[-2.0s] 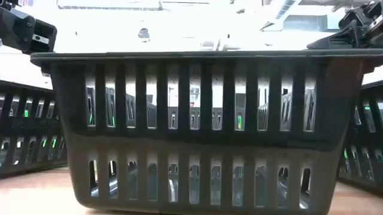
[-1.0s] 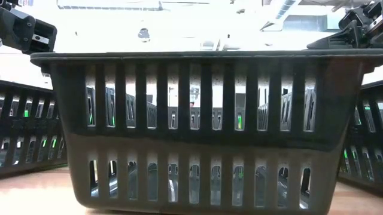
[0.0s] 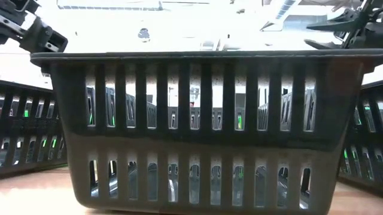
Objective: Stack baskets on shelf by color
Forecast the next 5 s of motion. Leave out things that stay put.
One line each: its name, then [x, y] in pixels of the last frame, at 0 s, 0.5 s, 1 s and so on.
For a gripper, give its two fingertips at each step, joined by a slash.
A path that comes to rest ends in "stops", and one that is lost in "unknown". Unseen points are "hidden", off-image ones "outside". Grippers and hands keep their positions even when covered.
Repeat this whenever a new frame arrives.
small green basket: [293, 130] [293, 130] [293, 130] [293, 130] [293, 130] [293, 130] [293, 130] [293, 130] [287, 121] [221, 49] [180, 77]
robot's left gripper: [39, 20]/outside [77, 31]/[49, 7] outside outside [62, 24]/[76, 10] [51, 56]/[67, 45] [56, 78]/[71, 63] [58, 77]/[74, 63] stops
robot's right gripper: [305, 26]/[300, 40] [303, 22]/[298, 36] outside/[304, 7] outside [293, 65]/[305, 71] [294, 83]/[316, 89] [287, 97]/[308, 100] [300, 124]/[322, 125] [312, 127]/[313, 127] [227, 52]/[228, 52] [175, 72]/[176, 73]

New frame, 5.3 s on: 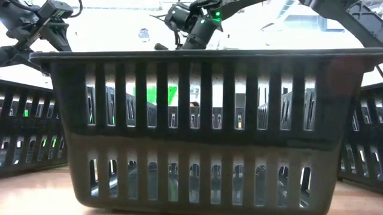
small green basket: [156, 94] [159, 103] [157, 110] [157, 110] [157, 110] [157, 110] [157, 110] [157, 110] [157, 110] hidden [157, 110]
small green basket: [81, 127] [81, 127] [81, 127] [81, 127] [81, 127] [81, 127] [81, 127] [81, 127] [81, 127] [94, 124] [108, 109]
robot's right gripper: [170, 88]/[171, 89] [173, 92]/[179, 95] [174, 86]/[185, 91] [181, 98]/[191, 100] [175, 93]/[184, 96] [122, 66]/[130, 73] [95, 73]/[100, 73] [105, 80]/[101, 73] [104, 105]/[97, 96] [113, 121]/[106, 112] [111, 118]/[110, 118]

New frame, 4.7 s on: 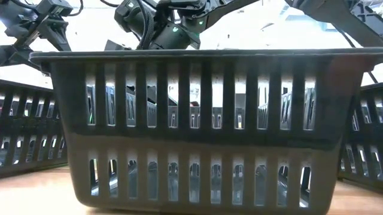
small green basket: [99, 123] [114, 99] [153, 31] [163, 54] [166, 69] [160, 84] [156, 94] [154, 97] [154, 102] [155, 107] [154, 107]
robot's left gripper: [59, 77]/[74, 62] [59, 77]/[74, 62] [59, 76]/[74, 62] [62, 75]/[77, 61] [71, 71]/[85, 57] [74, 69]/[87, 55] stops
robot's right gripper: [115, 122]/[110, 116] [105, 97]/[104, 96] [163, 14]/[163, 14] [183, 47]/[182, 46] [183, 52]/[182, 52] [178, 69]/[177, 67] [172, 80]/[170, 79] [173, 80]/[170, 78] [173, 77]/[168, 73] [188, 80]/[185, 80] [184, 105]/[182, 104]

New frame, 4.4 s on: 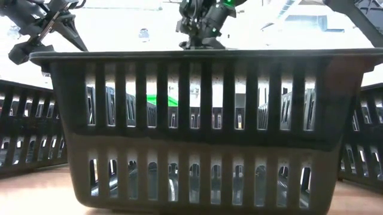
robot's left gripper: [75, 68]/[88, 53] [75, 68]/[88, 53] [75, 68]/[88, 54] [75, 68]/[88, 53] [69, 71]/[83, 55] [61, 72]/[71, 56] [60, 73]/[68, 56] [61, 72]/[71, 56] stops
robot's right gripper: [186, 74]/[183, 73] [186, 105]/[184, 104] [178, 101]/[177, 99] [212, 68]/[213, 69] [265, 42]/[269, 43] [367, 32]/outside outside outside outside outside [215, 37]/[215, 37]

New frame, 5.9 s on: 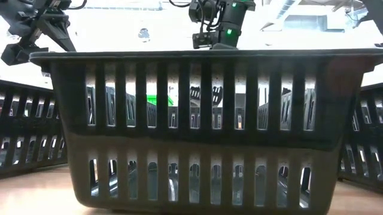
small black basket: [205, 94] [205, 98] [205, 110] stops
robot's right gripper: [213, 87]/[213, 87] [210, 86]/[210, 86] [207, 84]/[207, 84] [233, 31]/[240, 38] outside outside outside outside outside [373, 75]/[374, 76] [224, 19]/[224, 19]

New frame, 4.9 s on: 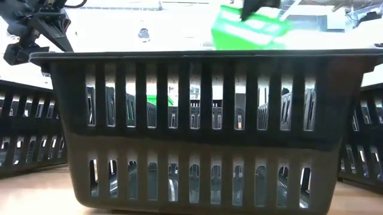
small green basket: [248, 35] [192, 26] [167, 62] [161, 78] [157, 87] [157, 88] [155, 94] [150, 103] stops
robot's right gripper: [241, 20]/[242, 20] [202, 24]/[201, 23] [188, 60]/[187, 59] [175, 72]/[174, 70] [173, 80]/[171, 79] [174, 81]/[172, 78] [175, 81]/[170, 77] [170, 87]/[165, 81] [173, 73]/[169, 69] [225, 68]/[229, 69] [232, 99]/[236, 98]

